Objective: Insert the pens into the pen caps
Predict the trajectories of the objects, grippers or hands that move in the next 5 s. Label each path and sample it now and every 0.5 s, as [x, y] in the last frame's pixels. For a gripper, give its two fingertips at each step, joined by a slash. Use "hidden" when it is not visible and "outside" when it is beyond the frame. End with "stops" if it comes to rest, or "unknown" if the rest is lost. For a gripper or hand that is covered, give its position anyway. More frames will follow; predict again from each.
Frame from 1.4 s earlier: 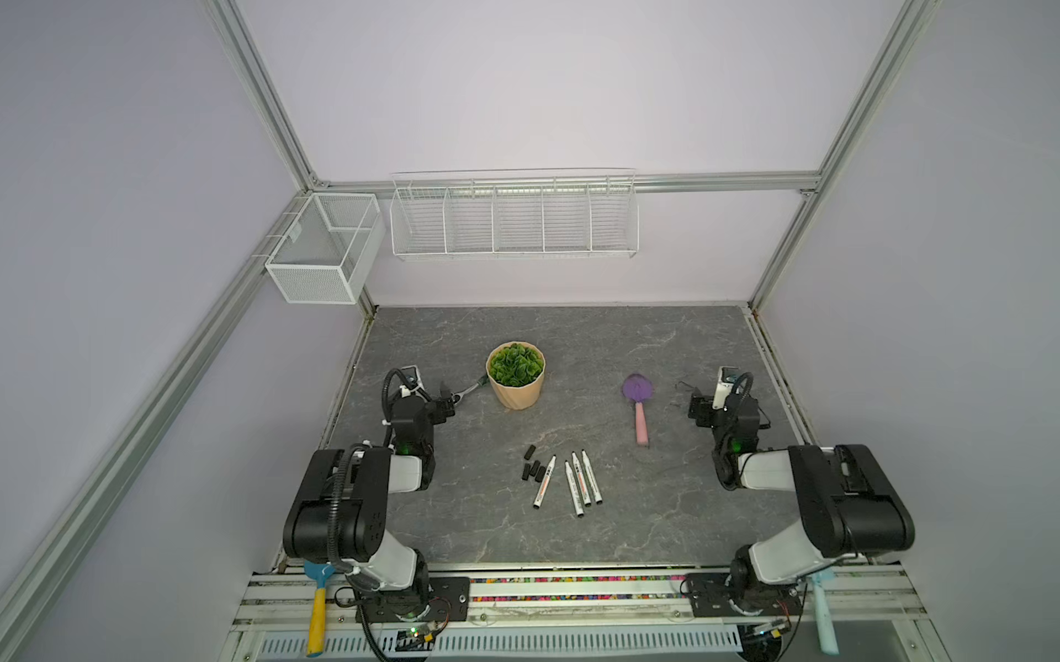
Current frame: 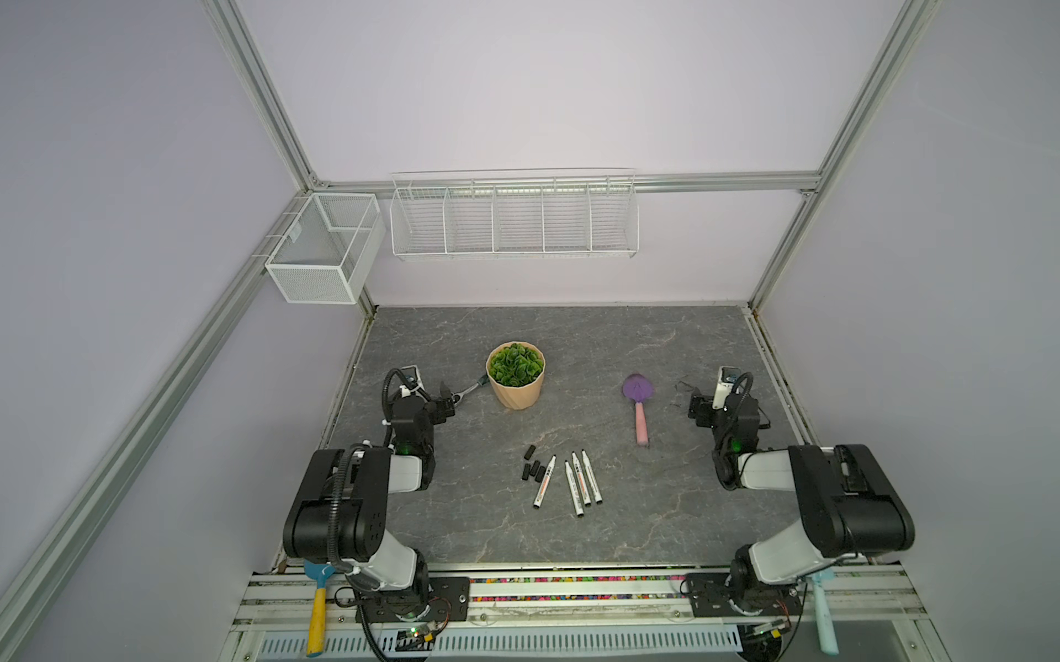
white marker pen: [545, 482] [545, 482] [545, 482] [545, 482] [545, 482] [545, 482] [553, 486] [559, 481] [574, 424] hidden hidden
left gripper: [452, 399]/[454, 410] [487, 425]/[486, 440] [522, 451]/[519, 470] [546, 470]/[539, 490] [553, 477]/[543, 495] [560, 483]/[547, 498] [563, 486]/[551, 494] [564, 481]/[556, 484] [577, 435]/[572, 442] [582, 425]/[579, 433] [583, 425]/[580, 434]
right gripper: [692, 399]/[691, 415] [689, 391]/[688, 409] [686, 382]/[684, 403] [685, 378]/[683, 400] [686, 380]/[685, 402] [687, 382]/[686, 404] [689, 382]/[687, 405] [688, 385]/[686, 408] [629, 399]/[637, 417] [592, 400]/[601, 414] [580, 399]/[587, 411]

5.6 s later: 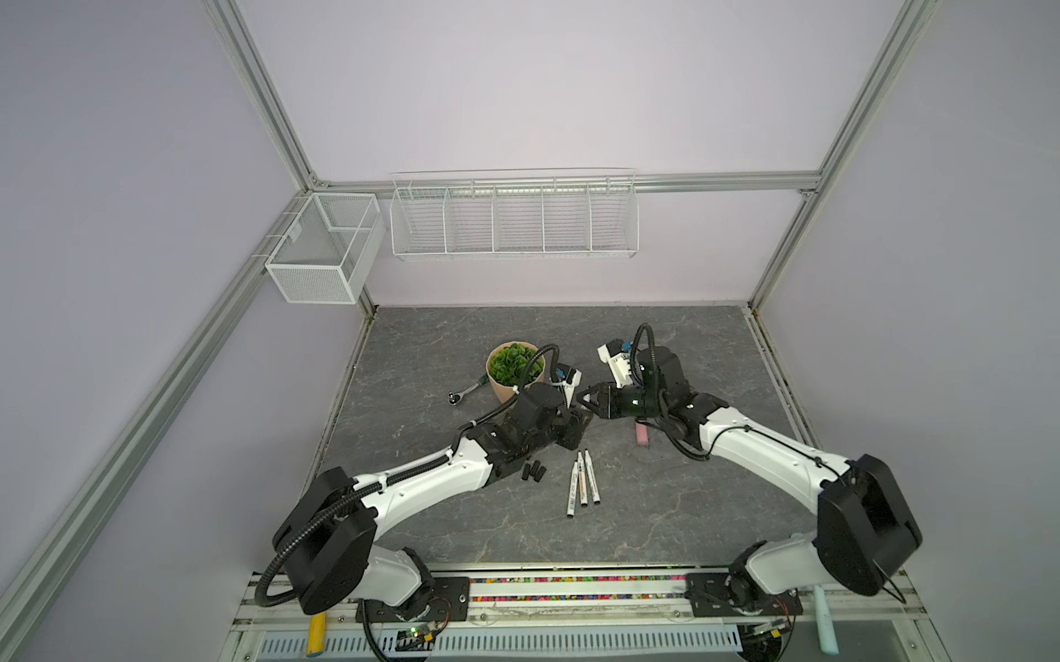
black pen cap: hidden hidden hidden hidden [530, 452] hidden hidden hidden hidden [489, 440] hidden
left gripper: [586, 422]/[583, 430] [586, 424]/[583, 432] [588, 420]/[585, 428] [576, 420]/[573, 428] [520, 427]/[518, 435] [511, 433]/[509, 441] [502, 440]/[501, 448] [498, 443]/[496, 451] [499, 442]/[498, 451] [482, 441]/[482, 449] [476, 436]/[476, 444]
right gripper: [578, 397]/[583, 407] [585, 394]/[588, 402] [586, 392]/[589, 400] [576, 400]/[581, 408] [544, 436]/[557, 448] [530, 440]/[542, 453] [517, 444]/[527, 457] [508, 445]/[518, 459] [506, 440]/[517, 455] [513, 439]/[526, 455] [522, 435]/[536, 454]

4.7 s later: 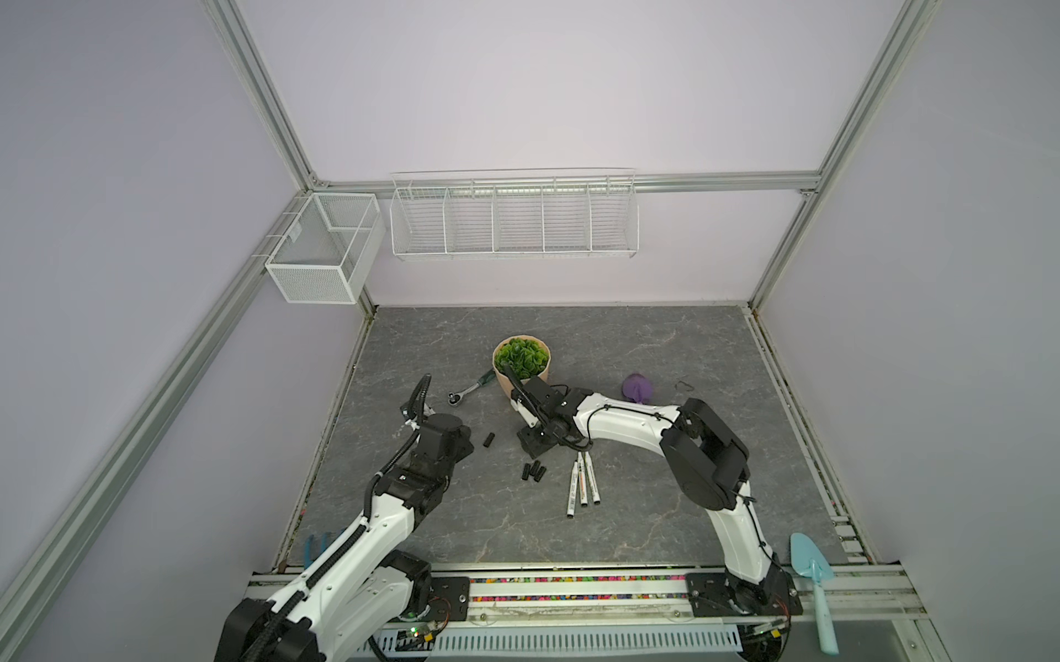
white marker pen: hidden hidden hidden [479, 420] [442, 431] [434, 433] [446, 433] [461, 435] [501, 430] [557, 422] [572, 415]
black pen cap: [489, 440] hidden hidden hidden hidden hidden hidden hidden hidden [583, 381] [579, 379]
left gripper: [470, 440]/[470, 449] [479, 433]/[479, 441] [488, 426]/[488, 434] [485, 419]/[486, 427] [451, 429]/[451, 437] [444, 431]/[443, 439] [455, 431]/[454, 439] [468, 432]/[468, 440] [507, 430]/[506, 439] [564, 428]/[561, 436] [579, 422]/[575, 430]
right gripper: [518, 439]/[532, 457] [525, 433]/[538, 451] [531, 427]/[545, 446] [531, 422]/[544, 442] [493, 427]/[508, 445] [472, 425]/[482, 436] [489, 426]/[496, 436] [513, 429]/[520, 439] [543, 413]/[548, 422] [575, 383]/[577, 392] [578, 376]/[579, 384]

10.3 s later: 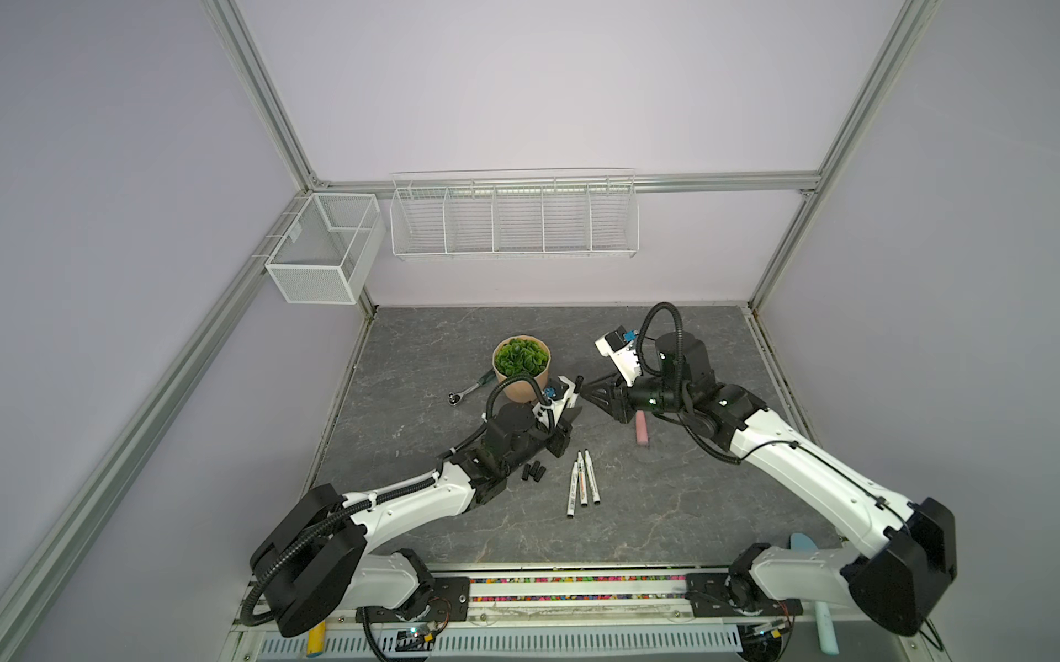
right gripper: [580, 387]/[581, 396] [581, 393]/[578, 405] [568, 382]/[570, 392] [561, 381]/[565, 389] [561, 379]/[565, 387] [565, 378]/[566, 387] [561, 370]/[564, 378] [560, 368]/[563, 376] [563, 376]/[566, 384] stops

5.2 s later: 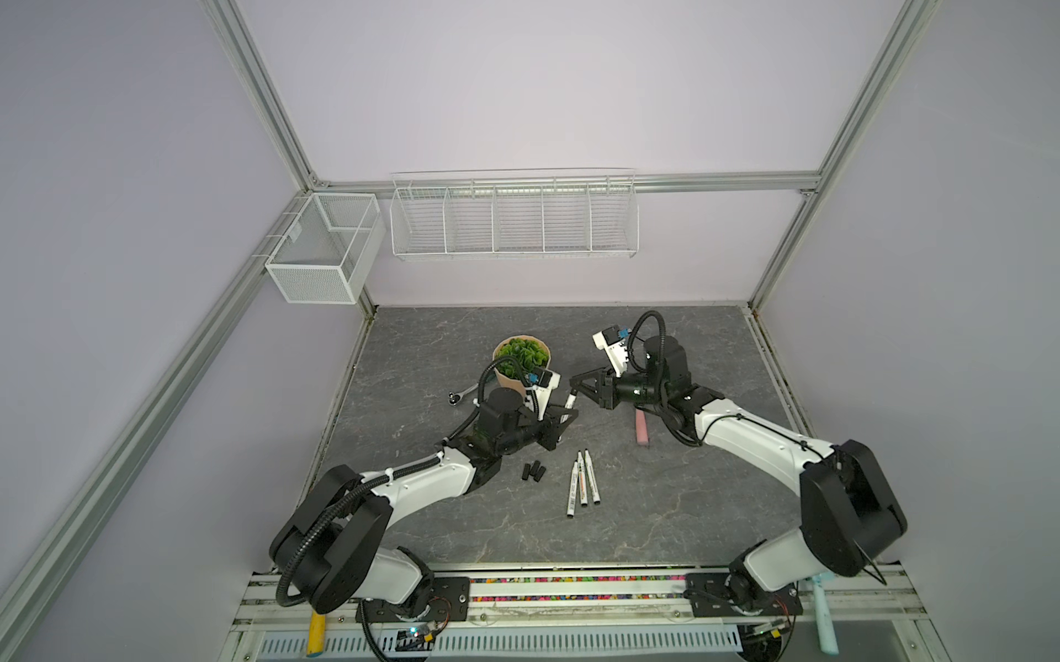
white marker pen: [563, 414] [574, 407] [591, 382] [601, 379] [596, 388] stops
white marker pen: [571, 488] [571, 488] [571, 488] [571, 488] [571, 488] [571, 488] [571, 488] [568, 488] [565, 486] [572, 447] [585, 394]
black pen cap: [575, 389] [581, 382] [594, 358] [603, 358] [596, 367] stops
left gripper: [571, 412]/[566, 420] [579, 409]/[576, 417] [594, 387]/[592, 395] [606, 378]/[604, 386] [603, 384]/[595, 392] [601, 386]/[586, 394] [581, 425]/[573, 445] [578, 466]/[566, 476] [574, 486]/[561, 490] [576, 450]/[569, 455] [585, 405]/[581, 414]
right gripper: [570, 381]/[573, 389] [580, 388]/[583, 398] [605, 389]/[608, 401] [635, 383]/[641, 399] [644, 388]/[653, 406] [651, 394]/[661, 412] [651, 394]/[661, 412] [651, 395]/[661, 413] [651, 396]/[661, 414] [633, 403]/[644, 420] [606, 412]/[619, 427]

